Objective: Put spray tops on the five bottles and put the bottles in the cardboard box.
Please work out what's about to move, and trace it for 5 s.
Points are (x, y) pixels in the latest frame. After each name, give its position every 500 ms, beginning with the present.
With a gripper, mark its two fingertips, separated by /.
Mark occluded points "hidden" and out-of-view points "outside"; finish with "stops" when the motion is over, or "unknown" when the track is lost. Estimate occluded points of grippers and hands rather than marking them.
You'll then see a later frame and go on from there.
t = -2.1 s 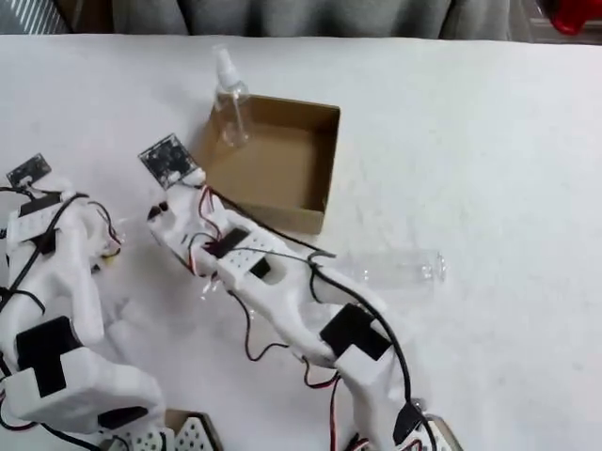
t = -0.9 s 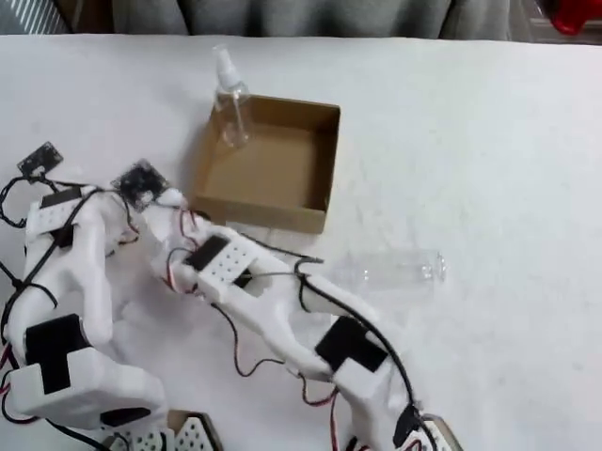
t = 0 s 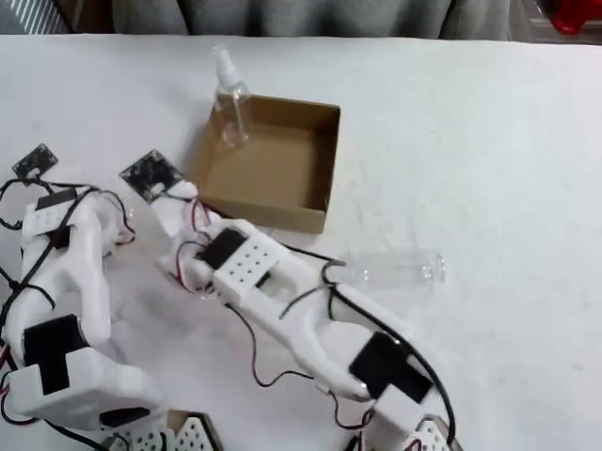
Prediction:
right gripper: (192, 260)/(207, 241) (199, 256)/(221, 239) (207, 254)/(229, 237) (210, 256)/(230, 238) (202, 259)/(223, 241) (198, 250)/(221, 234) (196, 245)/(219, 230) (188, 261)/(208, 244) (192, 260)/(212, 243) (198, 253)/(218, 237) (205, 247)/(225, 231)

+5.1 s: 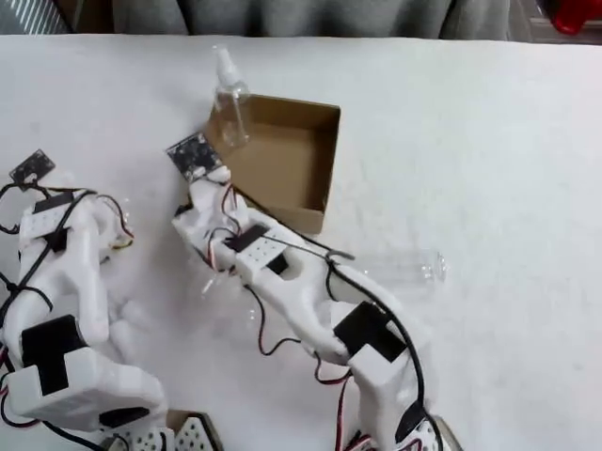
clear plastic bottle: (113, 250) (113, 250) (120, 248) (132, 245) (137, 243) stops
right gripper: (206, 245)/(227, 230) (192, 265)/(210, 247) (194, 281)/(207, 261) (206, 286)/(217, 262) (227, 286)/(231, 259) (237, 282)/(236, 254) (230, 273)/(226, 246) (223, 264)/(216, 239) (218, 263)/(213, 238) stops

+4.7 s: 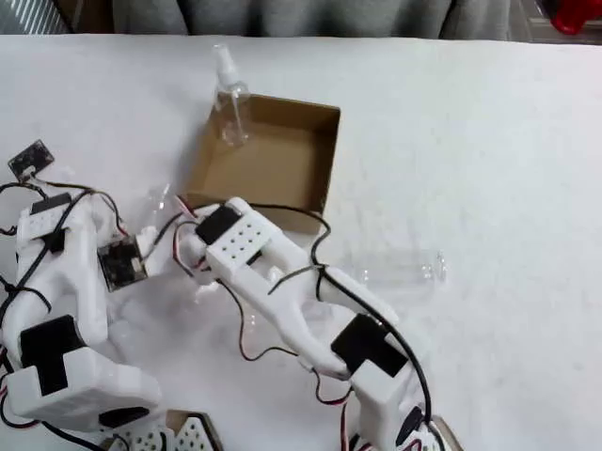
clear plastic bottle: (223, 265) (223, 266) (225, 269) (233, 277) (238, 279) (241, 280) (241, 280) (245, 282) (248, 286) (248, 289) (246, 307)
clear plastic bottle: (295, 318) (295, 318) (296, 318) (297, 319) (297, 319) (297, 319) (297, 319) (297, 319) (297, 319) (297, 322) (297, 330)
right gripper: (217, 264)/(212, 240) (216, 264)/(211, 240) (214, 267)/(210, 242) (212, 277)/(207, 252) (211, 278)/(205, 253) (211, 271)/(205, 247) (222, 257)/(217, 232) (226, 256)/(218, 233) (229, 258)/(218, 237) (228, 261)/(216, 240) (214, 284)/(202, 264)

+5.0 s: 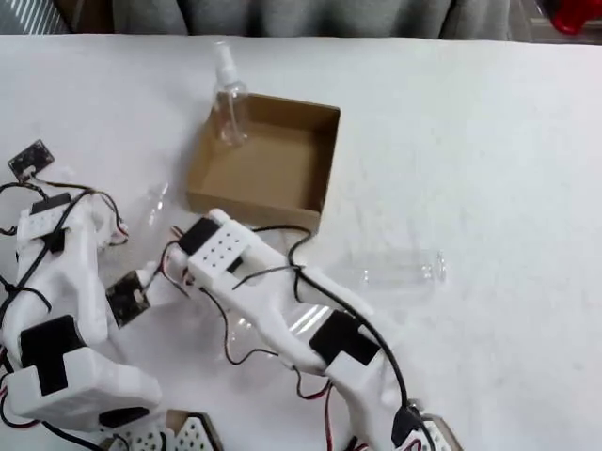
clear plastic bottle: (297, 330) (296, 331) (295, 332) (295, 334) (290, 330) (285, 328) stops
right gripper: (214, 284)/(202, 264) (213, 284)/(203, 268) (212, 287)/(204, 273) (211, 291)/(204, 278) (206, 273)/(202, 260) (221, 233)/(231, 216) (309, 187)/(327, 169) (396, 189)/(414, 179) (460, 216)/(477, 217) (483, 235)/(500, 240) (478, 245)/(497, 251)

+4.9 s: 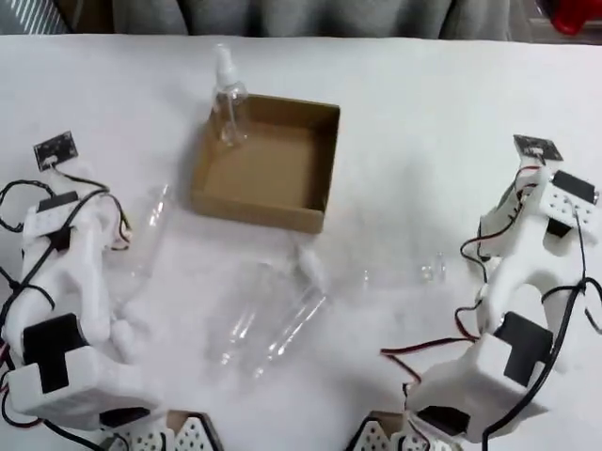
clear plastic bottle: (140, 241) (140, 241) (141, 241) (141, 241) (137, 241) (137, 241) (137, 241) (137, 241) (137, 241) (136, 240) (129, 231)
left gripper: (98, 242)/(111, 242) (98, 243)/(111, 243) (95, 241)/(110, 241) (94, 228)/(115, 230) (94, 200)/(127, 206) (102, 209)/(156, 221) (113, 210)/(182, 229) (118, 209)/(185, 230) (118, 210)/(182, 233) (118, 212)/(172, 232) (117, 203)/(163, 217)
right gripper: (480, 244)/(497, 250) (472, 248)/(498, 254) (452, 267)/(481, 270) (439, 278)/(470, 279) (438, 276)/(469, 277) (438, 276)/(469, 277) (438, 276)/(469, 277) (438, 276)/(469, 277) (438, 276)/(469, 277) (437, 277)/(468, 278) (441, 274)/(472, 275)

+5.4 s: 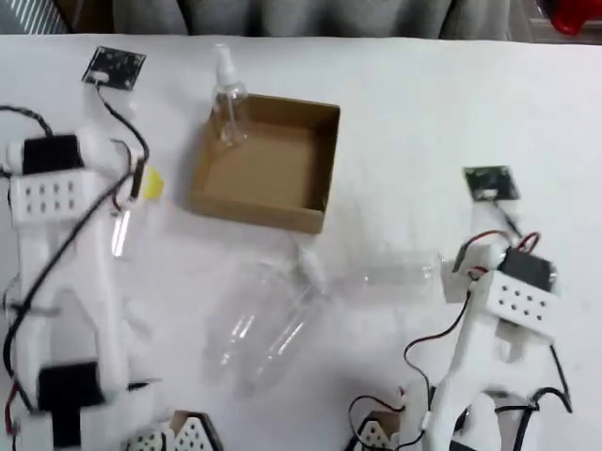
clear plastic bottle: (122, 215) (143, 208) (164, 200) (180, 215) (180, 216) (182, 218) (182, 218) (182, 218) (186, 221) (201, 231) (212, 240)
white spray top with tube: hidden hidden (483, 275) (483, 275) (483, 275) hidden hidden hidden (360, 149) (266, 98) (225, 83)
left gripper: (112, 183)/(160, 191) (132, 179)/(182, 184) (152, 176)/(204, 178) (167, 189)/(216, 193) (167, 190)/(217, 194) (168, 193)/(218, 196) (168, 193)/(218, 196) (168, 193)/(218, 196) (173, 196)/(223, 201) (185, 205)/(238, 215) (195, 211)/(249, 224)
right gripper: (449, 267)/(480, 269) (498, 258)/(528, 265) (547, 249)/(576, 262) (496, 253)/(526, 259) (474, 258)/(499, 262) (471, 256)/(489, 259) (480, 229)/(499, 231) (449, 211)/(471, 208) (345, 144)/(374, 136) (245, 86)/(281, 73) (201, 76)/(242, 58)

